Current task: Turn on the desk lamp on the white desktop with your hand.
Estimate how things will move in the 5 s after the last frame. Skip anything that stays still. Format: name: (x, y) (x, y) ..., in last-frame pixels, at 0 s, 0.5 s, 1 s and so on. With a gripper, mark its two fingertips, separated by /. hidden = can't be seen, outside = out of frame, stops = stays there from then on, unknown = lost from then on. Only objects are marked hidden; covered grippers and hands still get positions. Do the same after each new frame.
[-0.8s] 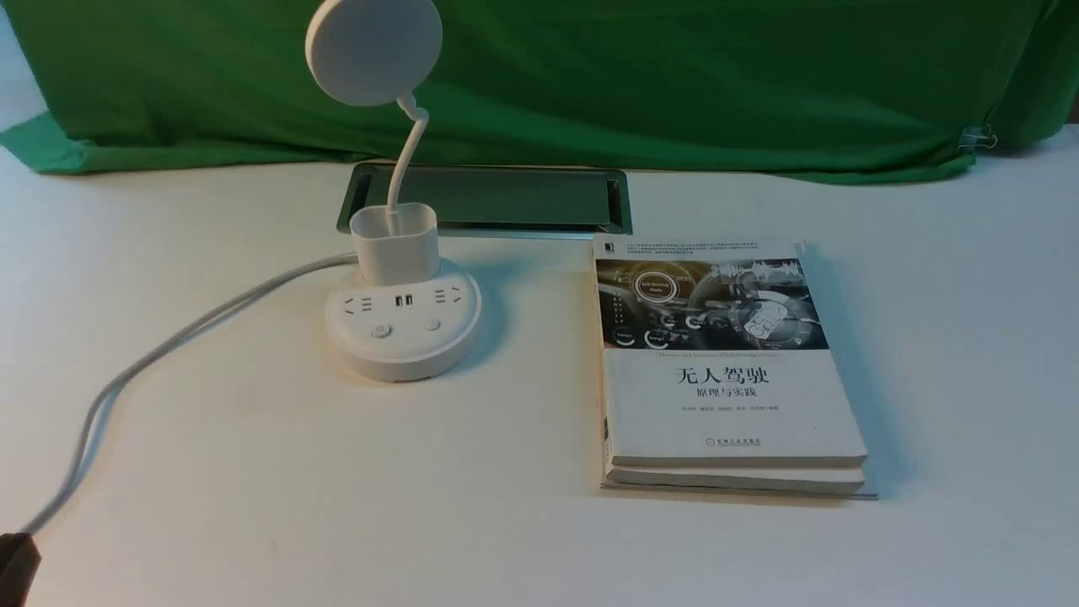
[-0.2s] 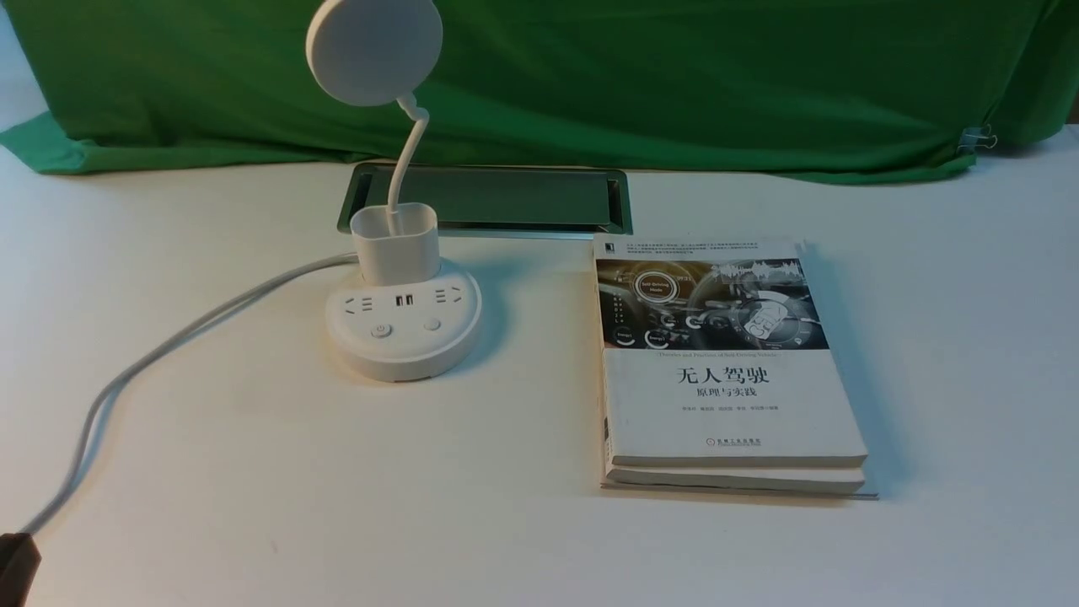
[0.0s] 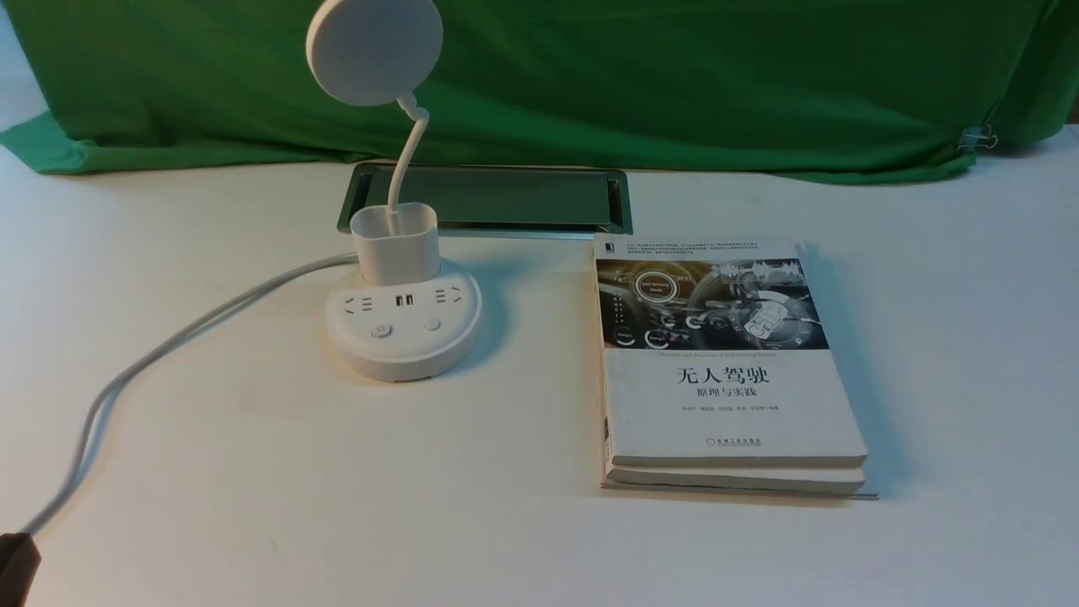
robot's left gripper: (21, 534)/(22, 534) (18, 529)/(19, 529) outside outside (43, 290)/(44, 290) (353, 410)/(353, 410) (443, 295)/(443, 295) (443, 286)/(443, 286) (446, 302)/(446, 302) (450, 301)/(451, 301) (476, 353)/(477, 353)

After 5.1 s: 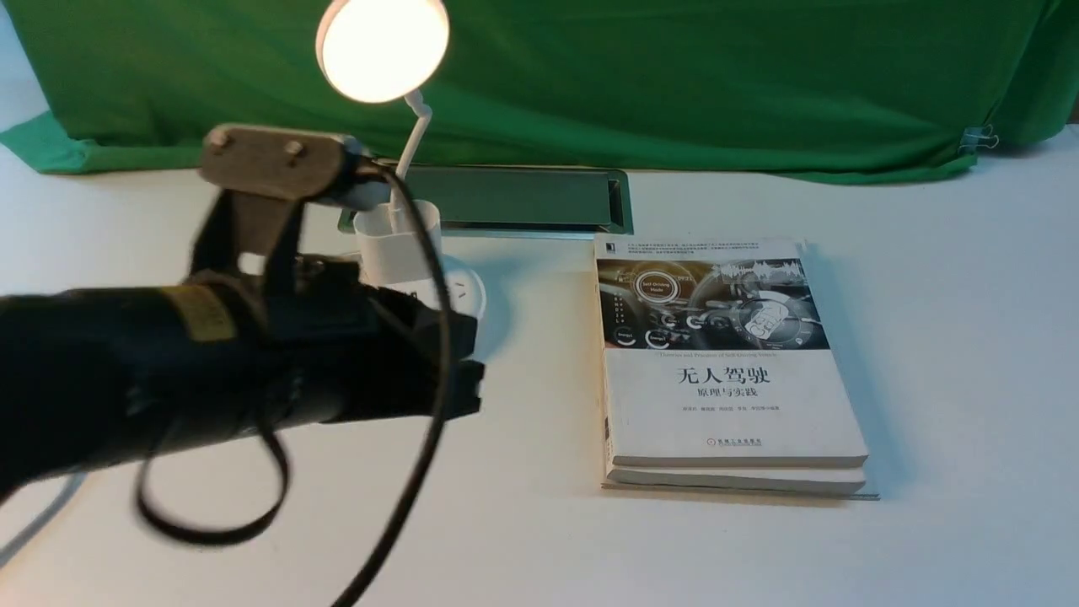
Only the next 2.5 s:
robot's left gripper: (473, 310)/(474, 310) (232, 281)/(233, 282) (122, 444)/(123, 444) outside (53, 545)/(53, 545) (53, 545)/(53, 545)

